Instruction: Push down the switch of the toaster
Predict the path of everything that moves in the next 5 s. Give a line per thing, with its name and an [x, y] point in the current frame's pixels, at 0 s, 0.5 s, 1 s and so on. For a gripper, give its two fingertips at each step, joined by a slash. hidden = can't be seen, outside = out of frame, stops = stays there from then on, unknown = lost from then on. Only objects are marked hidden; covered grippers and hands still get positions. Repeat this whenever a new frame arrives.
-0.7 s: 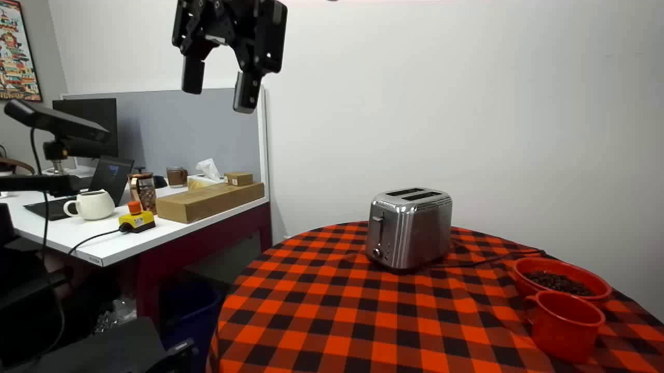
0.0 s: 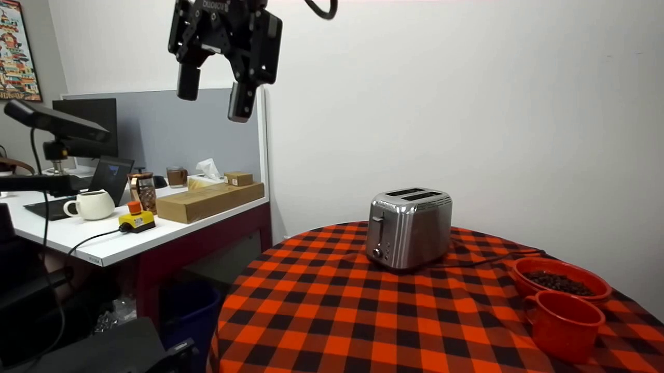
toaster lever switch: [377, 219] [377, 219] [377, 219] [377, 219] [377, 219] [377, 219] [377, 219] [377, 219] [379, 222] [384, 235] [390, 245]
gripper: [238, 122]/[192, 103] [243, 125]/[197, 106] [313, 128]/[268, 121] [367, 143]/[327, 141] [374, 175]/[356, 173] [384, 196]/[384, 196] [381, 200]/[380, 200] [375, 206]/[375, 206] [380, 213]/[379, 213] [385, 231]/[385, 231] [397, 244]/[397, 244]

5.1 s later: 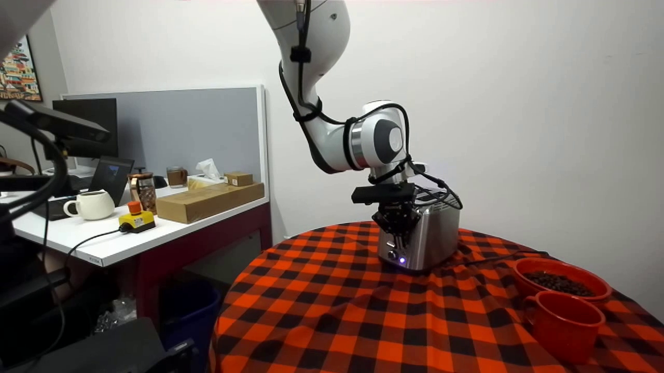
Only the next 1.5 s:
gripper: [401, 247]/[401, 247] [394, 256]/[375, 251] [368, 205]/[334, 193] [379, 181]/[336, 178]

